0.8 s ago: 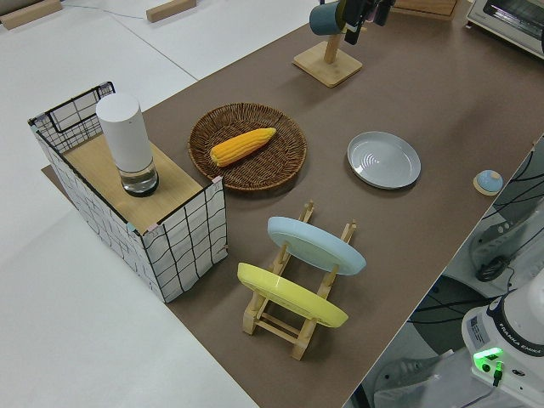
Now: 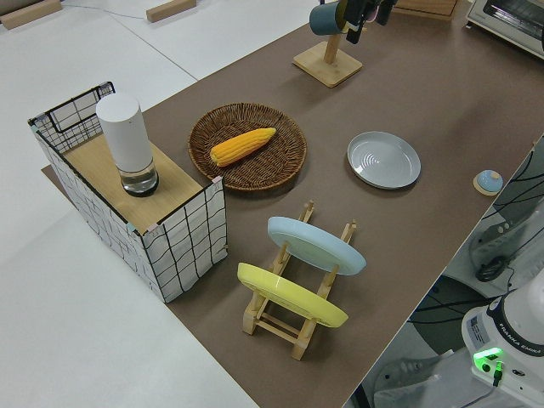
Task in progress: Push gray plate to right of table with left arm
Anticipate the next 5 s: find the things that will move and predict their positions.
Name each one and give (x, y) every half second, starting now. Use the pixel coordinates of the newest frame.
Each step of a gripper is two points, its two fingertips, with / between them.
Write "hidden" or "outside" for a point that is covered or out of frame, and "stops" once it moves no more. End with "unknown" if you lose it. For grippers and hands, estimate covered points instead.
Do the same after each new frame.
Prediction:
gray plate: (384, 160) (384, 160) (384, 160) (384, 160) (384, 160) (384, 160) (384, 160) (384, 160) (384, 160) (396, 151) (416, 137)
black robot gripper: (352, 43)/(381, 24) (349, 62)/(377, 43) (346, 81)/(373, 61) (349, 115)/(368, 100) (352, 151)/(364, 142) (356, 185)/(360, 182) (360, 192)/(364, 189) (364, 190)/(368, 187) (368, 189)/(372, 185) (385, 178)/(388, 175) (410, 163)/(413, 160)

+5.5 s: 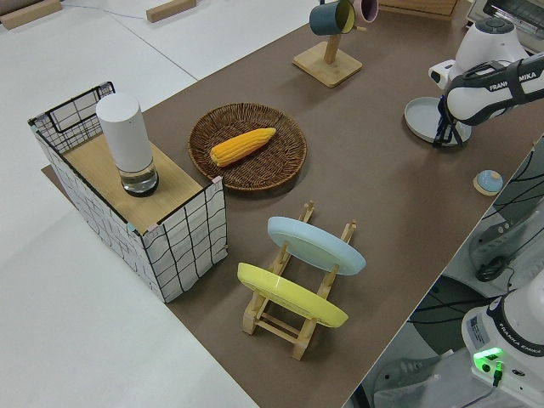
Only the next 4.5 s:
gray plate: (438, 122) (443, 115) (448, 109) (453, 103) (453, 100) stops
black robot gripper: (436, 146)/(439, 144) (442, 140)/(445, 137) (448, 133)/(451, 131) (453, 128)/(456, 125) (453, 129)/(456, 126) (451, 129)/(455, 126) (444, 122)/(447, 119) (417, 100)/(420, 96) (387, 86)/(390, 83) (356, 75)/(360, 72)

